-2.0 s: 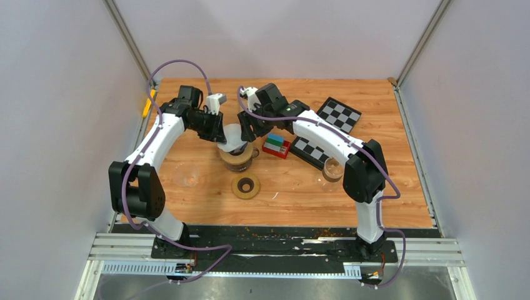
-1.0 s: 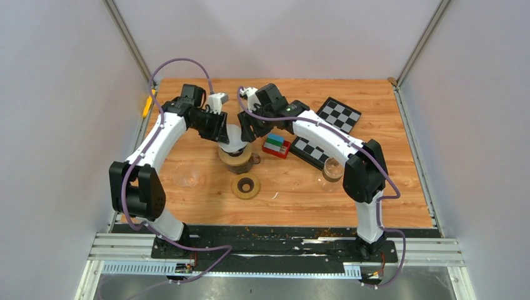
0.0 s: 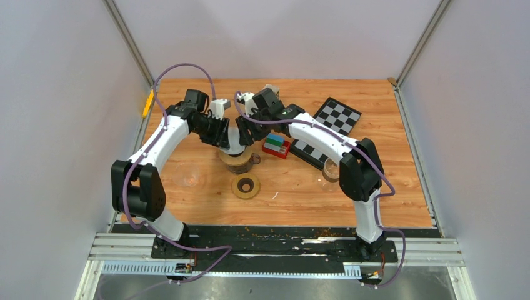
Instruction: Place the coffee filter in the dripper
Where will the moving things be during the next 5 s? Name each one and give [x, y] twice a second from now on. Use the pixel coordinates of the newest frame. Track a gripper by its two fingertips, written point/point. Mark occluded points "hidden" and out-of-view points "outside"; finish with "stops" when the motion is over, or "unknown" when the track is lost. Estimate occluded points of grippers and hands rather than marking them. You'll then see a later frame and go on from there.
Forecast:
robot's left gripper: [222, 145]/[229, 148] [220, 143]/[229, 146] [219, 138]/[230, 142] [217, 136]/[229, 141] [214, 134]/[227, 139] [214, 137]/[224, 141] [213, 140]/[222, 143] [215, 143]/[220, 145] stops

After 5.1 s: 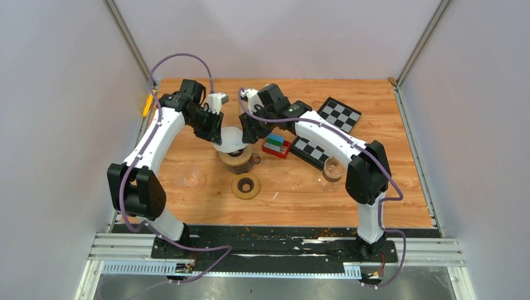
small glass carafe: [332, 172] [332, 172] [332, 172] [332, 172] [332, 172] [332, 172] [332, 172] [332, 172] [332, 172] [326, 173] [318, 173]
robot's left gripper: [218, 142]/[221, 143] [220, 142]/[223, 143] [221, 143]/[225, 144] [215, 142]/[225, 146] [213, 137]/[225, 142] [209, 129]/[224, 136] [195, 121]/[216, 132] [190, 126]/[211, 138] [179, 134]/[202, 146] [173, 138]/[195, 149] [174, 137]/[196, 148]
robot's right gripper: [244, 141]/[252, 135] [243, 142]/[251, 136] [243, 141]/[250, 136] [243, 141]/[252, 134] [241, 140]/[251, 133] [241, 135]/[252, 126] [293, 130]/[305, 119] [336, 157]/[348, 148] [338, 167]/[344, 162] [329, 164]/[330, 164] [315, 155]/[327, 142]

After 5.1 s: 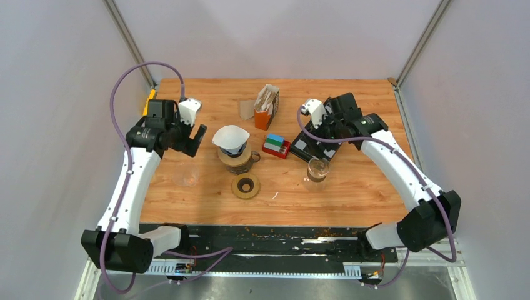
robot's left gripper: [174, 137]/[196, 147] [169, 127]/[192, 134] stops
robot's right gripper: [310, 153]/[322, 138] [267, 164]/[279, 147] [255, 173]/[269, 160] [253, 181]/[267, 168] [251, 186]/[264, 172] [249, 185]/[262, 172] [250, 184]/[261, 172] [257, 186]/[267, 174] [260, 187]/[268, 176] [269, 187]/[277, 175] [264, 188]/[274, 175]

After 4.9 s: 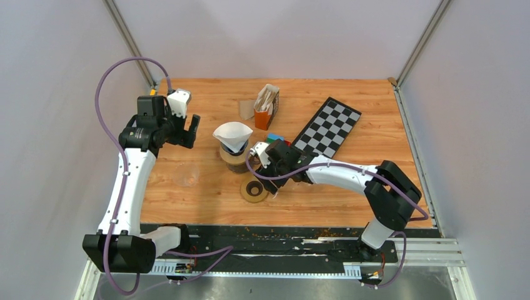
wooden ring holder: [254, 189] [254, 189] [256, 189] [260, 187] [275, 173] [301, 166] [319, 164] stops
robot's left gripper: [170, 130]/[194, 137] [171, 130]/[194, 137] [171, 130]/[195, 138] [171, 131]/[195, 138] [169, 124]/[193, 132] [170, 123]/[194, 131] [171, 123]/[194, 132] [171, 124]/[194, 133] [171, 124]/[194, 133] [169, 128]/[193, 137] [157, 149]/[178, 157]
robot's right gripper: [266, 188]/[276, 176] [255, 186]/[267, 174] [259, 189]/[267, 181] [262, 185]/[267, 180] [275, 168]/[279, 161] [317, 157]/[320, 150] [323, 159]/[327, 152] [323, 158]/[326, 152] [323, 160]/[327, 154] [321, 165]/[330, 151] [321, 152]/[331, 136]

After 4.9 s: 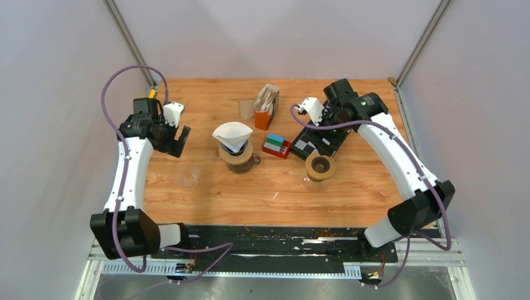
clear ribbed dripper cone: [188, 176] [188, 176] [191, 177] [184, 171] [221, 157] [276, 147] [311, 145] [322, 149] [326, 153] stops
robot's left gripper: [158, 144]/[180, 152] [170, 166]/[183, 171] [181, 174]/[182, 174] [176, 169]/[176, 169] [214, 150]/[214, 150] [276, 138]/[276, 138] [306, 139]/[306, 139] [317, 146]/[317, 146] [318, 147]/[318, 147] [315, 145]/[319, 148] [314, 147]/[317, 150]
robot's right gripper: [321, 153]/[330, 137] [320, 154]/[329, 139] [320, 154]/[329, 140] [319, 152]/[329, 138] [321, 141]/[333, 129] [338, 138]/[352, 129] [330, 147]/[342, 137] [330, 143]/[337, 137] [333, 143]/[334, 142] stops

